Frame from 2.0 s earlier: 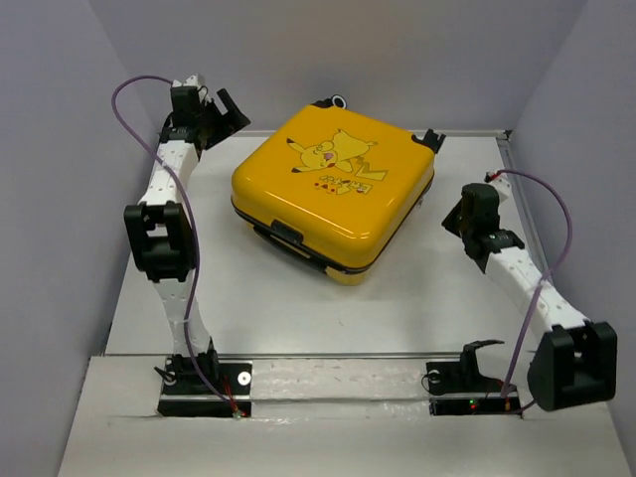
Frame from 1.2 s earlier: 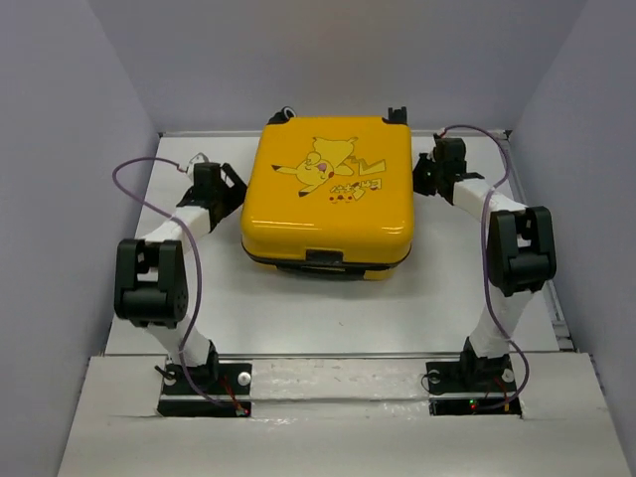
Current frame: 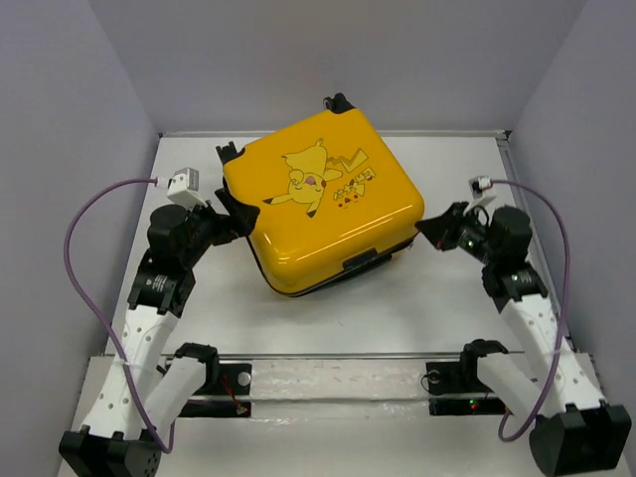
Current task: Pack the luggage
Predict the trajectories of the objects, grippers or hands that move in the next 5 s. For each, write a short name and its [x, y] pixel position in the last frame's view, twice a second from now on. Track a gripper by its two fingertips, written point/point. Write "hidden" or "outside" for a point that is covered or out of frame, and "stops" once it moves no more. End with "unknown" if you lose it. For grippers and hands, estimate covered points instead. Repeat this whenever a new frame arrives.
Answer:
yellow Pikachu suitcase: [322, 198] [322, 198] [322, 198] [321, 198] [322, 198] [324, 198] [334, 201] [347, 210] [347, 215] stops
robot's left gripper: [229, 215]/[257, 208] [231, 249]/[260, 245] [235, 255]/[263, 255] [250, 266]/[275, 268] [263, 263]/[284, 264] [274, 263]/[297, 264] [270, 252]/[295, 248] [243, 167]/[273, 158] [234, 185]/[256, 168] [253, 172]/[269, 153] [256, 162]/[263, 150]
robot's right gripper: [416, 220]/[416, 220] [410, 252]/[418, 252] [404, 244]/[414, 242] [405, 242]/[405, 242] [381, 262]/[381, 262] [298, 308]/[298, 308] [276, 303]/[276, 303] [312, 327]/[312, 327] [320, 333]/[320, 333] stops

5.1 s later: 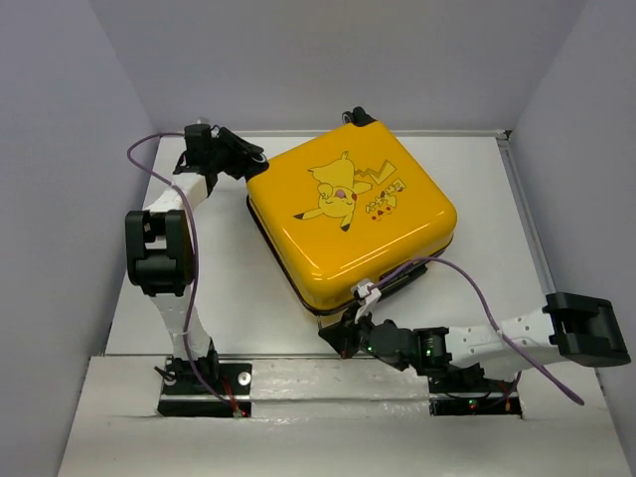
yellow Pikachu suitcase: [350, 216] [346, 217] [341, 220] [334, 223] [332, 223] [328, 219] [310, 201] [291, 183] stops
robot's left gripper: [255, 162]/[262, 149] [243, 132]/[251, 119] [226, 168]/[234, 155] [222, 186]/[230, 173] [184, 175]/[201, 152] [241, 222]/[263, 220] [267, 260]/[284, 270] [293, 270]/[311, 281] [312, 260]/[335, 265] [305, 252]/[330, 254] [307, 249]/[332, 250]
robot's right gripper: [318, 335]/[318, 335] [329, 335]/[329, 335] [337, 342]/[337, 342] [339, 347]/[347, 342] [376, 317]/[376, 317] [416, 260]/[416, 260] [389, 190]/[390, 190] [371, 229]/[371, 229] [344, 279]/[353, 272] [338, 262]/[348, 255] [338, 268]/[338, 268]

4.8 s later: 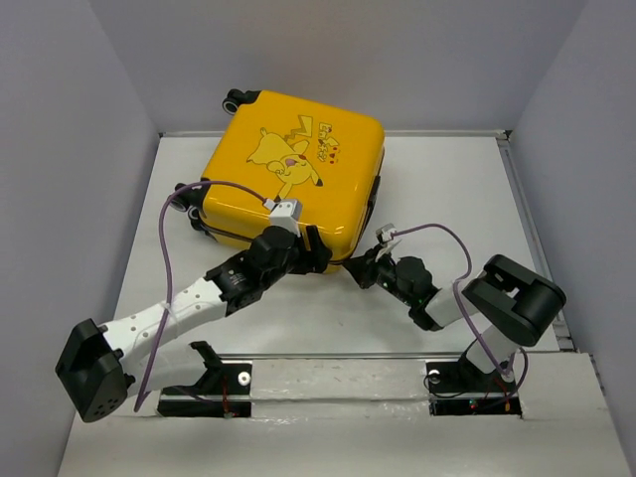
robot's left gripper: [306, 250]/[330, 252] [311, 242]/[335, 243] [310, 240]/[335, 241] [311, 240]/[336, 241] [314, 237]/[338, 239] [332, 243]/[357, 246] [323, 224]/[354, 226] [167, 172]/[193, 152] [172, 202]/[187, 175] [180, 194]/[190, 169] [184, 189]/[189, 172]
robot's right gripper: [341, 261]/[341, 261] [340, 268]/[341, 266] [342, 267]/[353, 262] [340, 257]/[348, 253] [340, 258]/[340, 258] [328, 267]/[328, 267] [306, 258]/[306, 258] [312, 267]/[312, 267] [314, 269]/[314, 269] [313, 271]/[313, 271] [313, 284]/[322, 279]

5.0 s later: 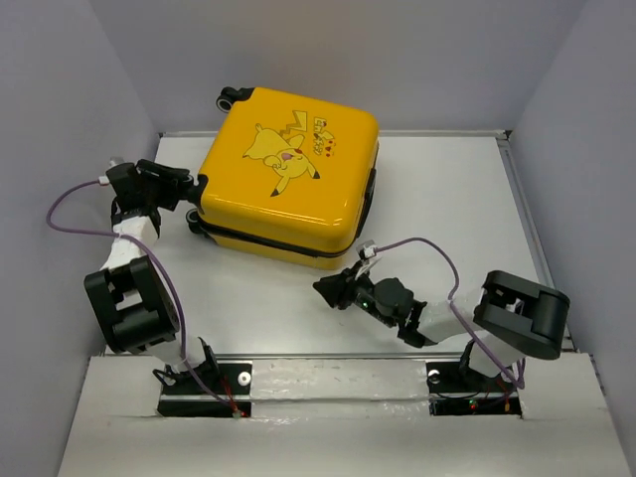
yellow Pikachu suitcase: [283, 178] [306, 186] [309, 188] [292, 198] [293, 199] [293, 199] [293, 199] [294, 198] [296, 194] [303, 195] [314, 194]
robot's left gripper: [184, 188]/[189, 172] [205, 212]/[210, 196] [247, 236]/[254, 224] [273, 260]/[284, 256] [280, 262]/[293, 261] [276, 256]/[287, 254] [275, 255]/[286, 252] [276, 254]/[287, 251] [298, 251]/[309, 248] [309, 250]/[321, 247] [348, 236]/[372, 236]
robot's right gripper: [313, 282]/[320, 278] [357, 254]/[376, 250] [376, 223]/[397, 221] [382, 203]/[400, 202] [401, 221]/[407, 221] [391, 219]/[398, 218] [384, 208]/[391, 205] [384, 207]/[384, 207] [316, 281]/[316, 281] [289, 298]/[289, 298] [319, 314]/[319, 314]

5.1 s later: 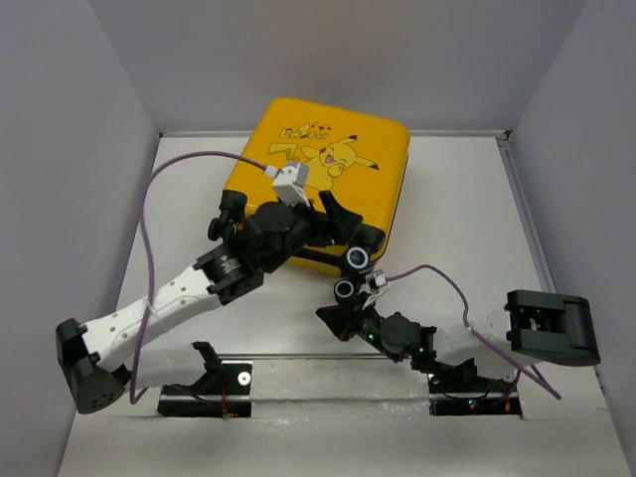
yellow Pikachu suitcase: [316, 194] [316, 194] [316, 194] [316, 194] [316, 194] [316, 194] [318, 194] [318, 194] [318, 194] [318, 194] [328, 197]
robot's left gripper: [331, 216]/[359, 217] [195, 231]/[233, 220] [200, 229]/[236, 225] [216, 227]/[245, 226] [217, 233]/[248, 229] [221, 226]/[242, 222] [226, 231]/[249, 227] [233, 247]/[251, 243] [231, 241]/[255, 235] [232, 240]/[250, 236] [254, 256]/[271, 255]
robot's right gripper: [317, 309]/[318, 308] [316, 321]/[330, 313] [328, 325]/[342, 315] [331, 324]/[346, 314] [338, 323]/[355, 314] [339, 326]/[356, 316] [344, 321]/[363, 312] [347, 321]/[366, 312] [348, 324]/[368, 314] [351, 319]/[369, 312] [391, 271]/[396, 272]

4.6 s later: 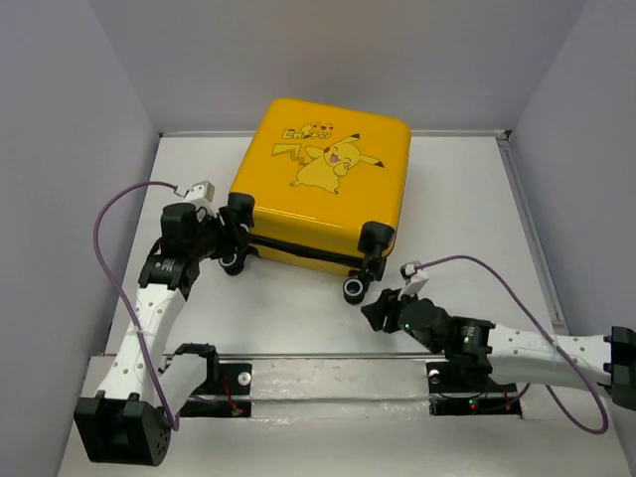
yellow Pikachu suitcase: [319, 194] [332, 198] [341, 201] [344, 201] [344, 201] [343, 201] [342, 201] [346, 201] [357, 203] stops
robot's left gripper: [233, 240]/[251, 236] [263, 262]/[280, 261] [285, 273]/[300, 272] [292, 273]/[308, 271] [289, 270]/[305, 269] [286, 270]/[303, 270] [287, 271]/[303, 270] [290, 271]/[306, 270] [313, 274]/[328, 272] [314, 272]/[329, 270] [311, 269]/[325, 267]
robot's right gripper: [362, 307]/[373, 304] [403, 263]/[408, 263] [413, 254]/[422, 255] [400, 257]/[409, 255] [411, 254]/[416, 253] [402, 258]/[413, 258] [406, 255]/[416, 253] [408, 255]/[409, 255] [347, 280]/[348, 280] [266, 305]/[266, 305] [292, 318]/[292, 318]

